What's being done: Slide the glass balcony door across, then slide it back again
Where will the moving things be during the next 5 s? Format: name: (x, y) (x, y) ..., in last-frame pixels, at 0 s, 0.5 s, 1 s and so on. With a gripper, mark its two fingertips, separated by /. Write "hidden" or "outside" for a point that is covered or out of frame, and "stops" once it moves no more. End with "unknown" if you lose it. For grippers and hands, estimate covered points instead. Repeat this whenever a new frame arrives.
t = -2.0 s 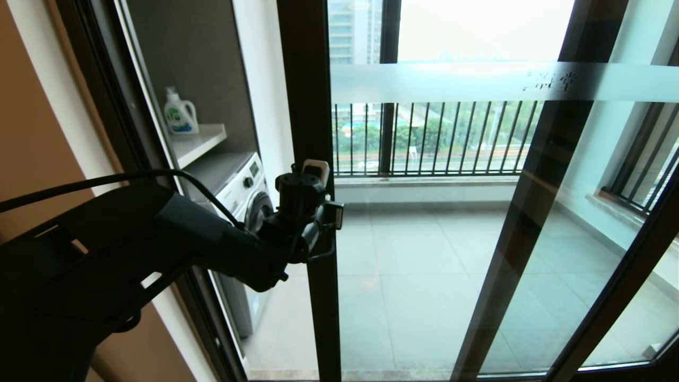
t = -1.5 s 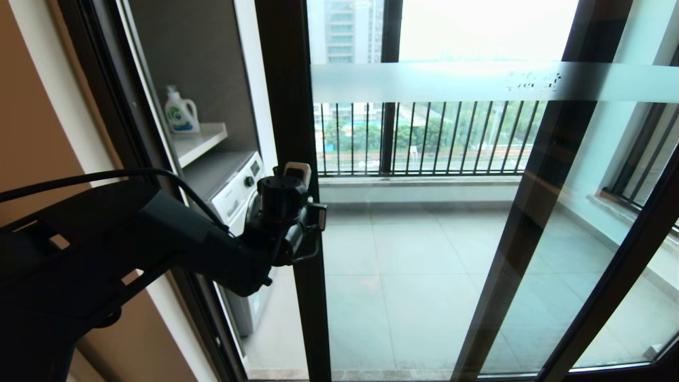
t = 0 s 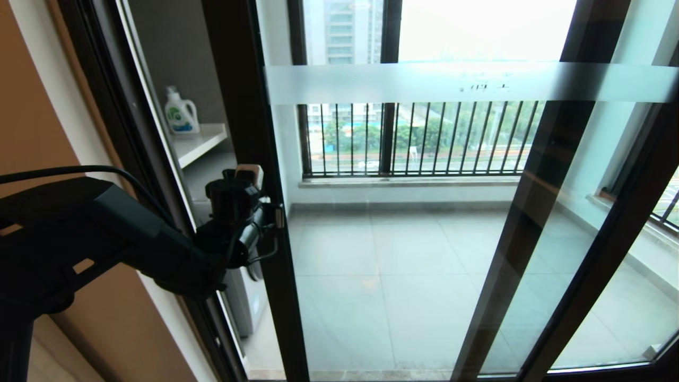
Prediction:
black-framed sliding glass door: (458, 187) (441, 186) (424, 186) (410, 185) (396, 185) (383, 185) (375, 185) (369, 185) stops
left gripper: (256, 201)/(260, 207) (236, 200)/(240, 206) (216, 199)/(221, 206) (202, 199)/(206, 206) (188, 199)/(192, 206) (176, 199)/(180, 206) (169, 199)/(174, 206) (164, 200)/(168, 207) (168, 198)/(172, 205) (176, 195)/(180, 201) (167, 199)/(171, 204)

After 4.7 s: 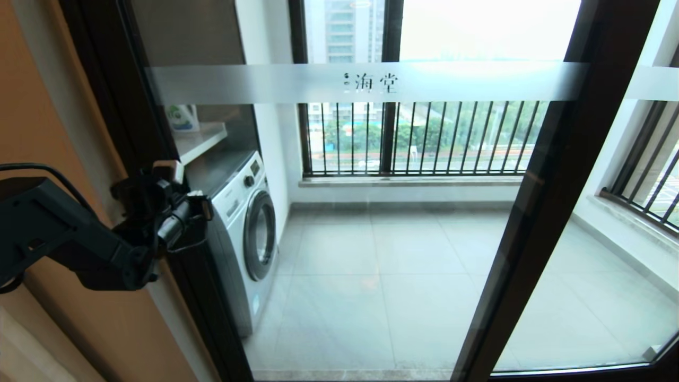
left gripper: (179, 193)/(184, 199) (157, 203)/(161, 209) (134, 213)/(138, 218) (133, 218)/(136, 222) (145, 218)/(149, 223) (155, 218)/(159, 223) (169, 215)/(172, 220) (186, 206)/(189, 211) (181, 201)/(185, 207) (186, 216)/(190, 222) (185, 226)/(189, 231)

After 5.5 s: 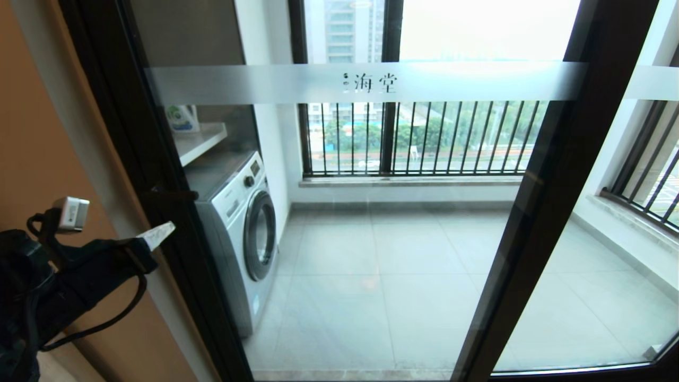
left gripper: (170, 223)/(174, 228) (125, 211)/(130, 218) (57, 251)/(64, 259) (11, 332)/(16, 343) outside outside outside outside outside outside outside

